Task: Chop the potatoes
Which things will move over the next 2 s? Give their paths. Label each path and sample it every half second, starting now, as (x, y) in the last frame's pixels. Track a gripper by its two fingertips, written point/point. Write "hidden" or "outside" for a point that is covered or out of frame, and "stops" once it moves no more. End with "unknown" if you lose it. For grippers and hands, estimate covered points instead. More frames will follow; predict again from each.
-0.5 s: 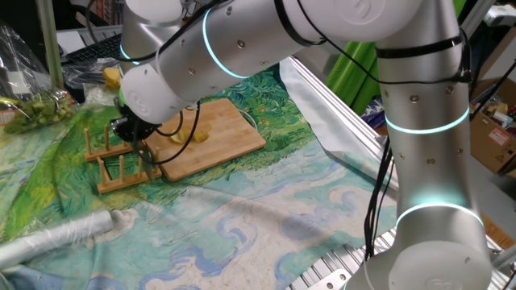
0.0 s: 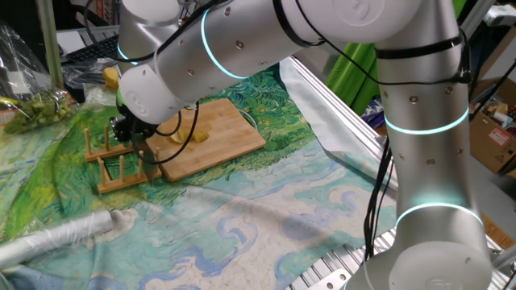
gripper: (130, 144)/(137, 142) (128, 139)/(143, 136) (136, 128)/(151, 125) (160, 111)/(167, 110) (185, 102)/(185, 102)

